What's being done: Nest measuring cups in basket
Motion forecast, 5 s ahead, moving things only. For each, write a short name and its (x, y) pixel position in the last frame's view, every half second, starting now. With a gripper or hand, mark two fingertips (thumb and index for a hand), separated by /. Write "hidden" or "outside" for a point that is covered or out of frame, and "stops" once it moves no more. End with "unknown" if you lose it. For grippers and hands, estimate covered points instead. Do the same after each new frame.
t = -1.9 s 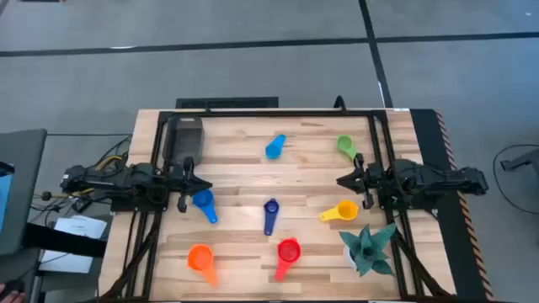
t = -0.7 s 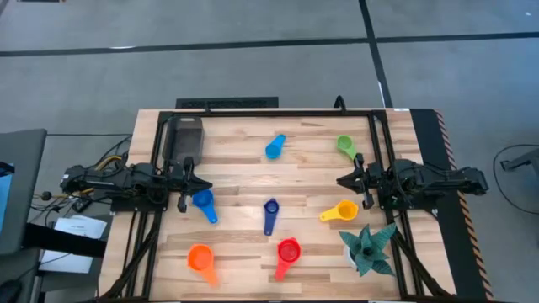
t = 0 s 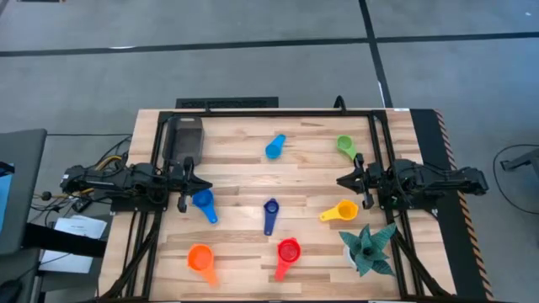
robot's left gripper: (212, 186)/(212, 186) (212, 186)/(212, 186) (208, 162)/(208, 162) (205, 152)/(205, 152) (208, 147)/(209, 148) (201, 134)/(206, 139) (201, 150)/(207, 154) (203, 163)/(208, 168) (199, 169)/(206, 173) (190, 214)/(196, 219) (188, 241)/(193, 247)
robot's right gripper: (336, 184)/(336, 180) (336, 184)/(336, 180) (336, 183)/(336, 179) (343, 152)/(344, 150) (353, 132)/(353, 132) (335, 126)/(336, 126) (316, 123)/(318, 123) (299, 142)/(301, 141) (308, 149)/(313, 147) (319, 158)/(330, 152) (312, 157)/(322, 150)

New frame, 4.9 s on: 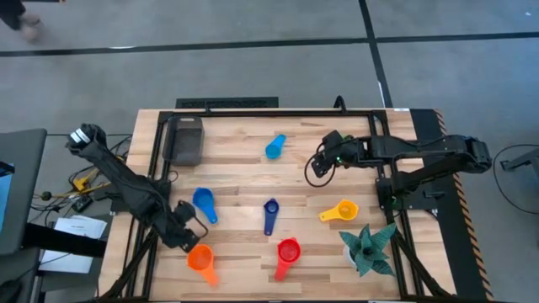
red measuring cup: (287, 256) (287, 256) (287, 256) (287, 256) (287, 256) (286, 254) (285, 252) (271, 242) (217, 256) (203, 261) (201, 260)
robot's left gripper: (186, 237)/(192, 243) (191, 238)/(196, 243) (220, 203)/(225, 207) (269, 199)/(272, 204) (287, 226)/(290, 234) (285, 235)/(288, 243) (282, 240)/(284, 243) (266, 229)/(266, 229) (207, 244)/(207, 244) (191, 248)/(191, 248) (193, 252)/(193, 252)
robot's right gripper: (314, 157)/(323, 151) (308, 160)/(317, 153) (328, 170)/(337, 164) (340, 167)/(348, 161) (342, 163)/(349, 156) (341, 163)/(348, 155) (342, 164)/(348, 157) (337, 160)/(342, 155) (331, 158)/(335, 154) (318, 153)/(322, 150) (318, 160)/(322, 157)

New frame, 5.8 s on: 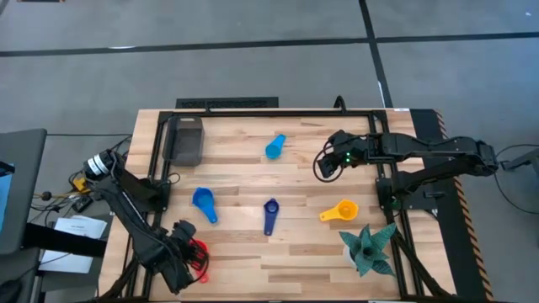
large blue measuring cup: (205, 204) (205, 204) (205, 204) (205, 204) (204, 206) (204, 208) (204, 218) (203, 233) (201, 255) (194, 262) (189, 262)
robot's left gripper: (186, 245)/(194, 248) (196, 230)/(203, 234) (200, 195)/(207, 198) (197, 198)/(204, 201) (190, 196)/(197, 199) (194, 199)/(196, 200) (200, 197)/(200, 197) (200, 219)/(200, 219) (193, 250)/(193, 250) (183, 254)/(183, 254) (180, 250)/(180, 250)
robot's right gripper: (317, 162)/(326, 157) (328, 167)/(337, 161) (331, 172)/(339, 167) (332, 169)/(340, 163) (332, 167)/(340, 162) (332, 167)/(339, 162) (331, 166)/(337, 162) (331, 168)/(337, 164) (328, 164)/(333, 161) stops

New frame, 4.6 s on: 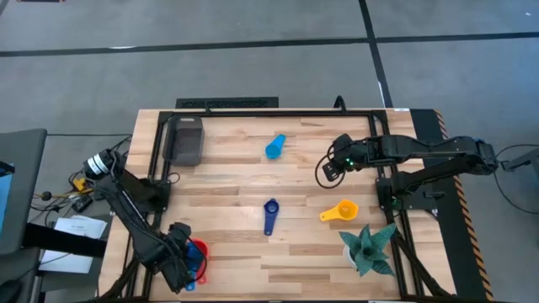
robot's left gripper: (182, 252)/(182, 252) (179, 249)/(180, 249) (172, 248)/(172, 248) (180, 246)/(181, 246) (180, 250)/(189, 252) (182, 249)/(192, 252) (187, 223)/(197, 225) (197, 209)/(207, 212) (210, 199)/(219, 203) (212, 201)/(221, 205) (213, 219)/(221, 224)
robot's right gripper: (328, 164)/(333, 161) (327, 165)/(332, 162) (327, 165)/(332, 162) (327, 164)/(333, 161) (327, 161)/(333, 158) (325, 158)/(331, 155) (326, 159)/(332, 155) (335, 155)/(341, 151) (341, 158)/(348, 155) (348, 167)/(354, 164) (361, 172)/(367, 169)

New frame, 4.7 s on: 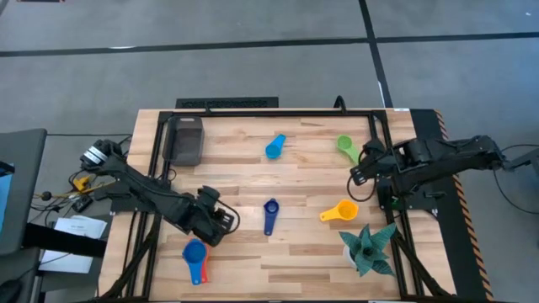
hand on the left: outside outside outside outside (528, 109)/(524, 118) (482, 62)/(475, 72) (392, 13)/(387, 22) outside outside outside outside
robot's left gripper: (215, 208)/(224, 213) (207, 228)/(216, 232) (193, 235)/(202, 239) (184, 235)/(194, 238) (189, 231)/(199, 235) (179, 237)/(189, 241) (182, 227)/(192, 231) (202, 254)/(205, 264) (189, 297)/(188, 298) (199, 299)/(199, 299) (203, 284)/(203, 284)
robot's right gripper: (358, 168)/(364, 165) (360, 174)/(366, 172) (356, 176)/(362, 173) (355, 176)/(361, 174) (354, 176)/(359, 174) (354, 176)/(359, 174) (355, 176)/(360, 174) (308, 169)/(311, 166) (267, 202)/(269, 197) (233, 228)/(235, 222) (224, 248)/(226, 242)

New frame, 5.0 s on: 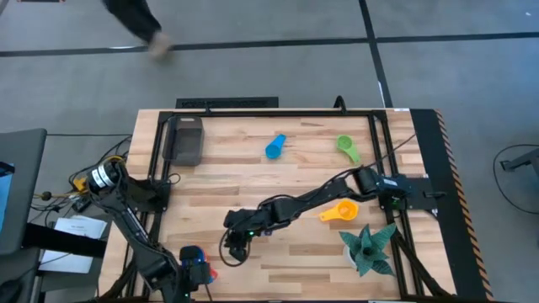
yellow measuring cup: (341, 211) (341, 211) (341, 211) (341, 211) (341, 211) (341, 211) (341, 211) (341, 211) (341, 211) (339, 209) (307, 205)
robot's left gripper: (203, 284)/(203, 284) (207, 278)/(207, 278) (211, 240)/(211, 240) (220, 201)/(222, 204) (243, 180)/(246, 184) (251, 181)/(254, 185) (253, 182)/(256, 185) (254, 174)/(257, 177) (257, 177)/(260, 180) (254, 182)/(257, 186) (255, 183)/(258, 186)
robot's right gripper: (224, 248)/(226, 242) (221, 254)/(222, 248) (250, 221)/(251, 215) (291, 194)/(294, 189) (330, 184)/(334, 180) (351, 191)/(360, 184) (362, 199)/(370, 192) (358, 199)/(365, 193) (352, 203)/(357, 197) (349, 203)/(350, 200) (318, 202)/(318, 201)

